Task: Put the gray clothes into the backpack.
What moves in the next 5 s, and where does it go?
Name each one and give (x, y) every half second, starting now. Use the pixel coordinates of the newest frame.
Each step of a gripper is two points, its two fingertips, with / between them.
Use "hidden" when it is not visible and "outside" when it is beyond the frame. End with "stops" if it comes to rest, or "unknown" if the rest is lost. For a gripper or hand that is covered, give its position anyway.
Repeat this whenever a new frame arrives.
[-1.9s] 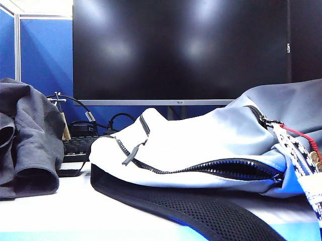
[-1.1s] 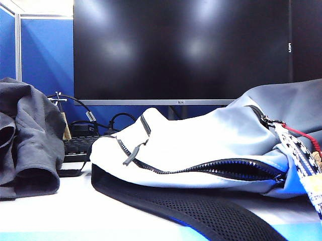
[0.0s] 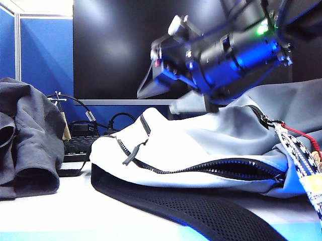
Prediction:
white and blue-gray backpack: (216, 148) (216, 149) (216, 145) (218, 131) (219, 124) stops
gray button shirt: (28, 139) (28, 139) (28, 139) (28, 139) (28, 139) (28, 139) (28, 139) (33, 140) (57, 108) (89, 138) (114, 139)
robot's left gripper: outside outside outside outside outside outside outside/(24, 91) (25, 134)/(36, 132) (87, 52)/(88, 51) (154, 79)/(155, 77) (198, 70)/(199, 68)
robot's right gripper: (134, 88)/(166, 105) (120, 112)/(148, 121) (139, 106)/(140, 107) (172, 7)/(172, 8) outside outside outside outside outside outside outside

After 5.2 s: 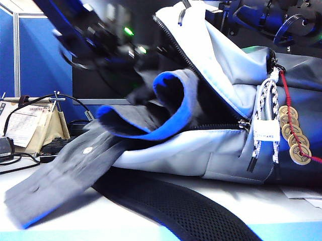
white and blue-gray backpack: (222, 123) (223, 122) (224, 121) (223, 122) (223, 130) (222, 137) (223, 140) stops
gray button shirt: (123, 137) (126, 136) (127, 135) (127, 136) (123, 148) (120, 158) stops
robot's left gripper: (213, 70)/(214, 68) (216, 98)/(226, 70) (200, 68)/(202, 29) (164, 49)/(155, 4) outside outside outside outside outside outside outside
robot's right gripper: outside outside outside outside (190, 7)/(189, 9) outside/(181, 30) outside outside outside outside outside

